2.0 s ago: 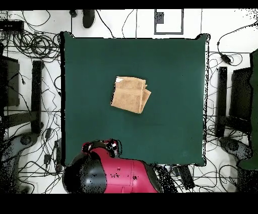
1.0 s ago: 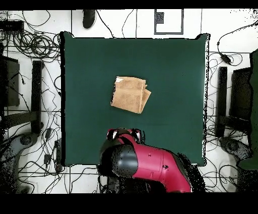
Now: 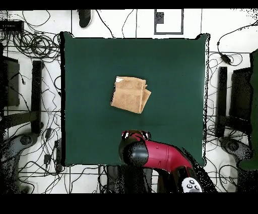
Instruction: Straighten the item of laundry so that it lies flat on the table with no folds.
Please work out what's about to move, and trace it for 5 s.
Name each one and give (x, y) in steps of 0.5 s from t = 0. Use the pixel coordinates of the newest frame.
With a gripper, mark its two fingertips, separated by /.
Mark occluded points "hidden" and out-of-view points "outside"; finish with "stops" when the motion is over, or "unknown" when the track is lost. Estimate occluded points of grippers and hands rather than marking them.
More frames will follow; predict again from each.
gripper: (132, 131)/(141, 131) (132, 133)/(140, 133) (133, 130)/(140, 130) (135, 124)/(143, 124) (138, 116)/(146, 116) (139, 112)/(146, 112) (137, 110)/(145, 111) (134, 111)/(142, 111) (135, 106)/(143, 106) (137, 101)/(144, 101) (138, 98)/(146, 98)

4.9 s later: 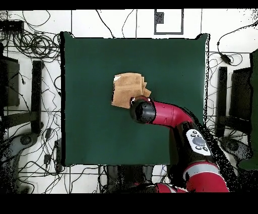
gripper: (138, 98)/(145, 99) (137, 97)/(145, 97) (130, 93)/(139, 93) (127, 90)/(136, 90) (131, 85)/(139, 85) (132, 80)/(141, 80) (133, 77)/(142, 77) (141, 80)/(149, 80) (145, 88)/(153, 89) (144, 90)/(151, 91) (144, 91)/(151, 91)

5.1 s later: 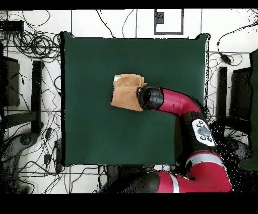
gripper: (144, 91)/(151, 91) (143, 91)/(151, 91) (144, 90)/(151, 91) (145, 84)/(153, 85) (146, 82)/(154, 83) (144, 83)/(152, 83) (135, 82)/(144, 82) (132, 82)/(141, 82) (134, 82)/(142, 82) (134, 83)/(142, 83) (133, 85)/(141, 85)

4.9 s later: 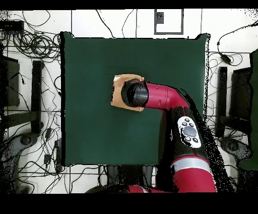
gripper: (134, 84)/(142, 84) (134, 86)/(142, 86) (136, 86)/(144, 86) (135, 86)/(143, 86) (136, 85)/(143, 86) (140, 84)/(140, 84) (140, 83)/(140, 83) (139, 83)/(139, 83) (138, 84)/(138, 84) (137, 87)/(137, 87) (139, 92)/(139, 92)

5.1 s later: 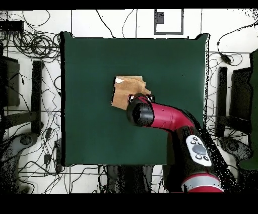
gripper: (141, 94)/(141, 94) (143, 104)/(143, 104) (142, 108)/(142, 108) (138, 110)/(138, 110) (134, 119)/(134, 119) (134, 126)/(134, 126) (133, 129)/(133, 129) (123, 129)/(123, 129) (121, 125)/(121, 125) (126, 119)/(126, 119) (122, 115)/(131, 115)

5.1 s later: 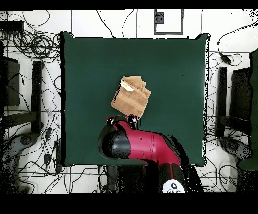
gripper: (122, 115)/(131, 115) (123, 115)/(132, 115) (125, 111)/(135, 111) (132, 98)/(141, 98) (133, 97)/(142, 98) (131, 98)/(140, 98) (119, 93)/(128, 93) (114, 85)/(123, 85) (118, 85)/(126, 85) (120, 89)/(128, 90) (121, 90)/(129, 90)

